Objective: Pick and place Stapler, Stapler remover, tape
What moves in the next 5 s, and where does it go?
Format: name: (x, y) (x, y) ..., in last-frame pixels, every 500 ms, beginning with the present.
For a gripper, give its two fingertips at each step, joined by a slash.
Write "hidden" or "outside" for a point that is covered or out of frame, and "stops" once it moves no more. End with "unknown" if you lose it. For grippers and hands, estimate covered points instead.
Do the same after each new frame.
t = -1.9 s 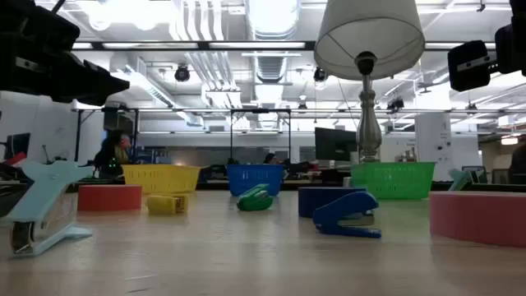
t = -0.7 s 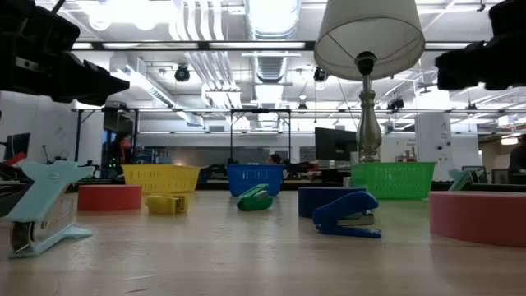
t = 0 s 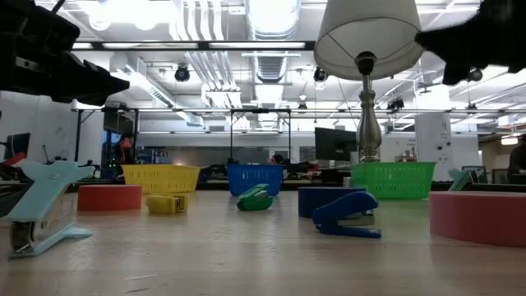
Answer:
pink tape roll: (488, 218) (488, 218) (488, 218) (488, 218) (488, 218) (488, 218) (488, 218) (479, 213) (454, 138) (423, 124) (390, 129)
robot's right gripper: (414, 36)/(414, 36) (412, 56)/(412, 56) (382, 37)/(385, 51) (368, 1)/(369, 32) (417, 49)/(404, 78) (462, 141)/(438, 153) (473, 198)/(446, 201) (466, 214)/(453, 214) (441, 159)/(438, 161) (390, 86)/(391, 87) (382, 123)/(383, 122)

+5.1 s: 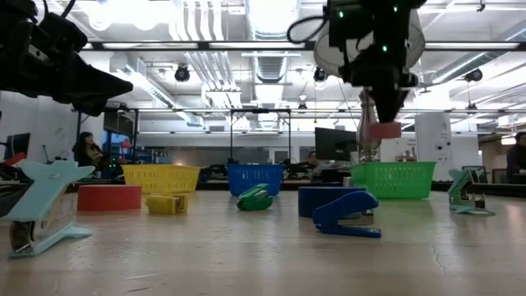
pink tape roll: (384, 130) (389, 150) (394, 170) hidden hidden hidden hidden hidden hidden hidden hidden
robot's right gripper: (386, 131)/(387, 130) (395, 158)/(396, 158) (394, 172)/(395, 171) (388, 172)/(393, 170) (346, 118)/(354, 122) (289, 51)/(293, 66) (297, 100)/(295, 113) (311, 138)/(302, 149) (302, 132)/(295, 144) (304, 137)/(309, 151) (331, 200)/(338, 205)

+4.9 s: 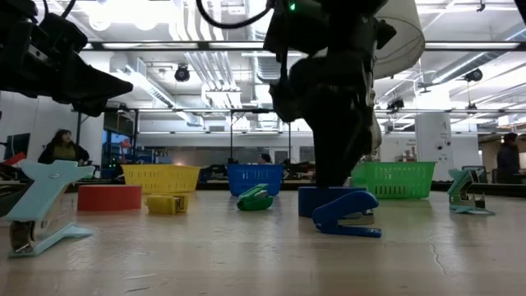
blue tape roll: (332, 202) (345, 170) (358, 138) (369, 137) (379, 156) (389, 176) hidden hidden hidden hidden hidden
robot's left gripper: (129, 97)/(127, 96) (129, 97)/(127, 96) (129, 97)/(127, 96) (129, 97)/(127, 96) (129, 97)/(127, 96) (129, 97)/(127, 96) (129, 97)/(127, 96) (129, 97)/(127, 96) (134, 53)/(132, 50) (137, 39)/(136, 35) (130, 100)/(130, 81)
robot's right gripper: (324, 191)/(332, 197) (337, 209)/(341, 211) (360, 154)/(361, 155) (382, 142)/(384, 142) (391, 169)/(394, 169) (385, 177)/(388, 176) (397, 164)/(405, 163) (351, 114)/(361, 118) (310, 62)/(320, 72) stops

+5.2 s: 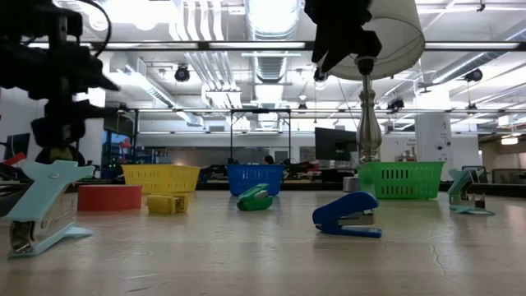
red tape roll: (109, 198) (109, 198) (109, 198) (118, 184) (192, 76) (212, 80) (226, 48) (229, 42) (236, 36) (270, 57) (345, 98)
robot's left gripper: (111, 127)/(114, 105) (104, 149)/(105, 137) (110, 185)/(110, 176) (126, 186)/(127, 184) (194, 95)/(195, 88) (206, 92)/(209, 87) (219, 62)/(222, 57) (224, 54)/(226, 49) (229, 45)/(231, 41) (225, 37)/(233, 18) (209, 14)/outside
robot's right gripper: (315, 64)/(323, 71) (319, 72)/(327, 79) (317, 71)/(323, 77) (303, 58)/(309, 65) (272, 1)/(277, 14) (256, 21)/(273, 49) (239, 19)/(260, 57) (238, 19)/(255, 52) (240, 22)/(252, 44) (253, 39)/(260, 51) (360, 84)/(365, 89)

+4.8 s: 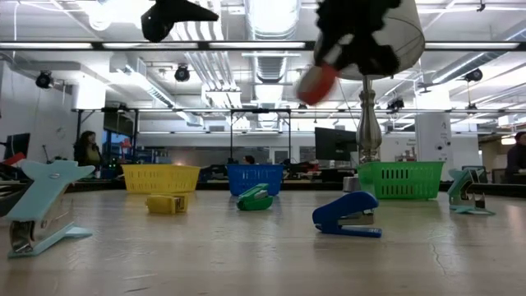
red tape roll: (316, 84) (388, 118) (390, 153) hidden hidden hidden hidden hidden hidden hidden hidden
red tape roll: hidden hidden hidden hidden hidden hidden hidden hidden hidden (69, 12) (90, 9)
green plastic basket: (400, 180) (400, 180) (400, 180) (400, 180) (399, 180) (399, 180) (399, 180) (399, 180) (407, 180) (412, 180) (413, 180)
table lamp with white shade: (369, 86) (369, 86) (369, 86) (369, 86) (369, 86) (369, 86) (369, 86) (368, 86) (363, 82) stops
robot's left gripper: (213, 17)/outside (207, 22)/outside (199, 29)/(204, 2) (174, 47)/(178, 17) (147, 38)/outside outside outside outside outside (72, 52)/(70, 43) (108, 38)/(108, 29)
robot's right gripper: (318, 68)/(326, 77) (386, 109)/(389, 110) (389, 144)/(388, 144) (393, 168)/(389, 166) (390, 146)/(387, 141) (371, 87)/(378, 88) (349, 53)/(358, 60) (344, 49)/(353, 56) (316, 3)/(323, 23) outside/(318, 12) (364, 64)/(368, 74)

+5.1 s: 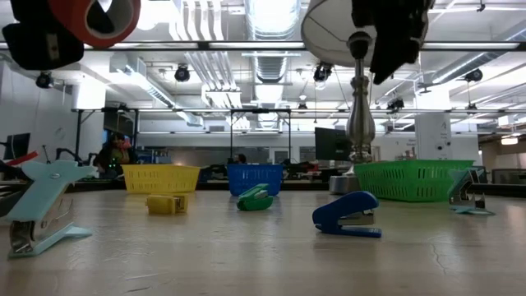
red tape roll: (95, 8) (164, 45) (196, 61) (196, 62) (196, 63) (272, 80) (367, 100) (415, 125) (432, 152) (442, 162) (442, 162)
robot's left gripper: (109, 40)/(109, 31) (164, 64)/(167, 59) (190, 73)/(193, 70) (190, 73)/(193, 69) (189, 73)/(192, 69) (185, 78)/(195, 64) (185, 78)/(195, 64) (185, 79)/(195, 65) (184, 80)/(194, 65) (183, 81)/(193, 66) (191, 76)/(199, 60)
robot's right gripper: (373, 73)/(375, 84) (306, 16)/(315, 47) (232, 28)/(249, 60) (193, 34)/(216, 72) (196, 43)/(206, 59) (275, 61)/(281, 73) (406, 82)/(399, 86) (446, 132)/(435, 133) (459, 154)/(445, 154) (423, 128)/(407, 128) (368, 79)/(364, 87)

